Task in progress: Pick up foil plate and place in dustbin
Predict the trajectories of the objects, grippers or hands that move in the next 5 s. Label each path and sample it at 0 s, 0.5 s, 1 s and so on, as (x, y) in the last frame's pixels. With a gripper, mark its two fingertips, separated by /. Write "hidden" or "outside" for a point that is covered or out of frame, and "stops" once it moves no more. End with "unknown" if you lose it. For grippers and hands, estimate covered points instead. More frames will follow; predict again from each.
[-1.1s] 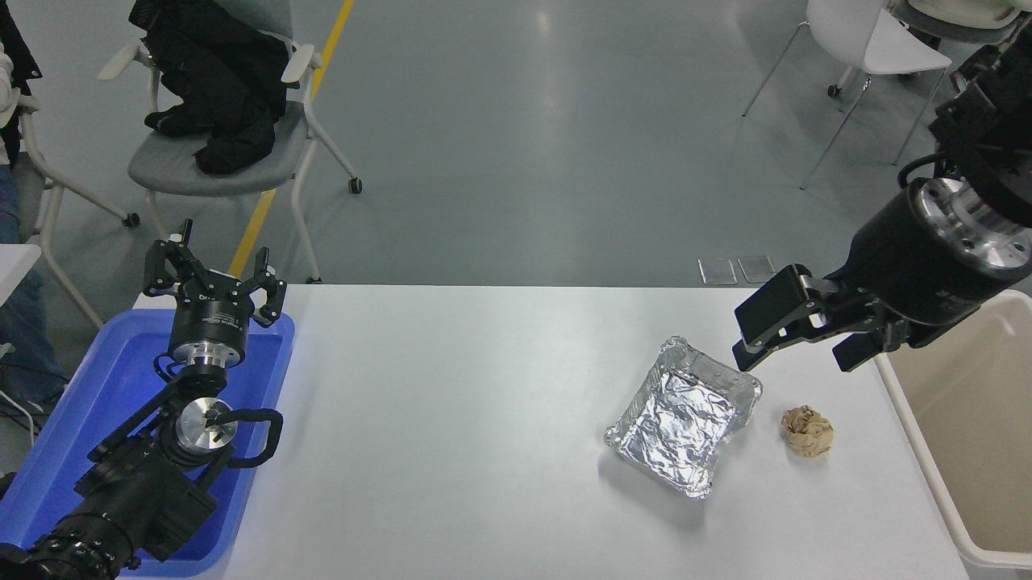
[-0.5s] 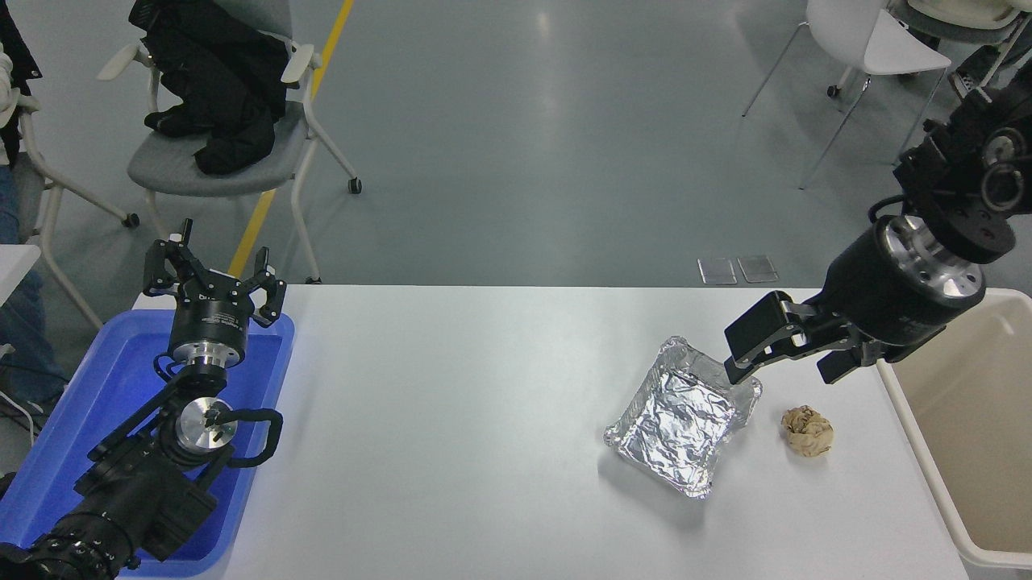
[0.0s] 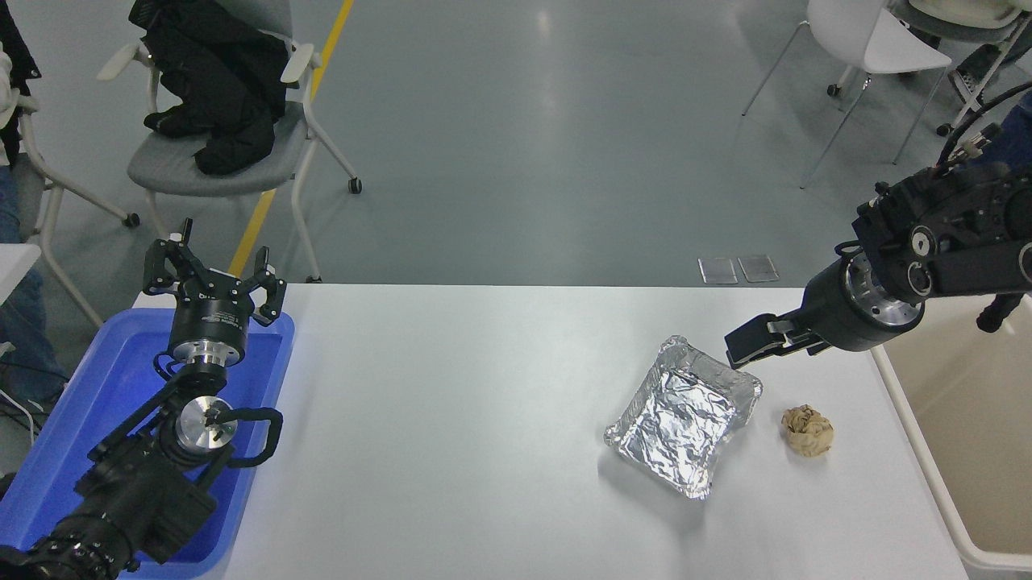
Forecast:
crinkled aluminum foil tray: (684, 416) (684, 416) (684, 416) (684, 416) (684, 416) (680, 415) (711, 389) (799, 309) (864, 281) (940, 291) (1006, 325)
robot's right gripper: (739, 354)/(811, 342) (706, 374)/(772, 372) (703, 407)/(771, 423) (703, 408)/(765, 434) (713, 426)/(754, 445) (723, 440)/(723, 440) (753, 396)/(753, 396) (860, 295)/(860, 295) (932, 262)/(932, 262) outside outside

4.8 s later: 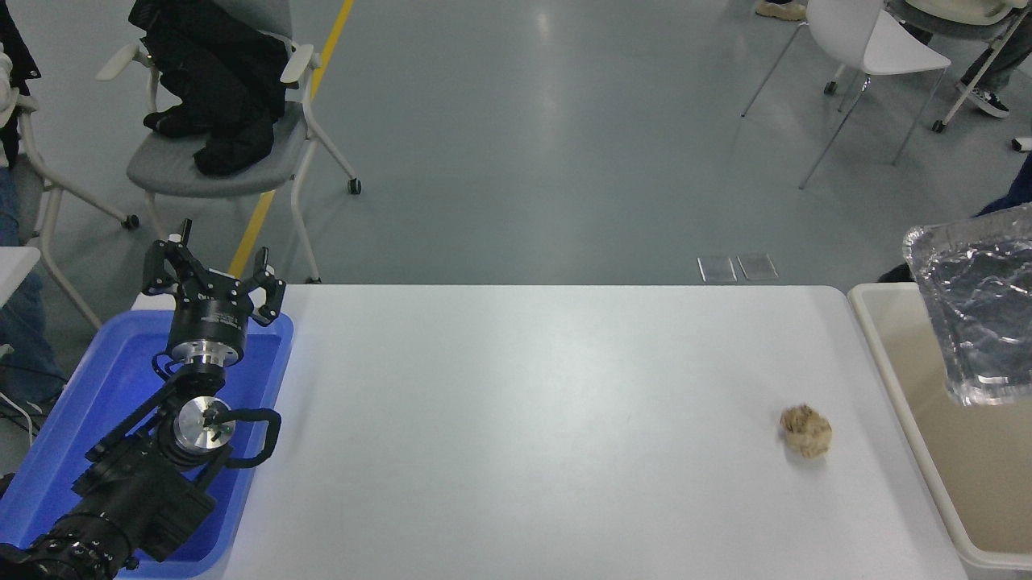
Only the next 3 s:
crinkled aluminum foil tray: (1000, 303) (1012, 351) (990, 395) hidden hidden hidden hidden
robot's right gripper: outside outside (1018, 382)/outside (985, 364)/outside (844, 348)/(914, 356) (750, 323)/(825, 322) (673, 351)/(761, 336)

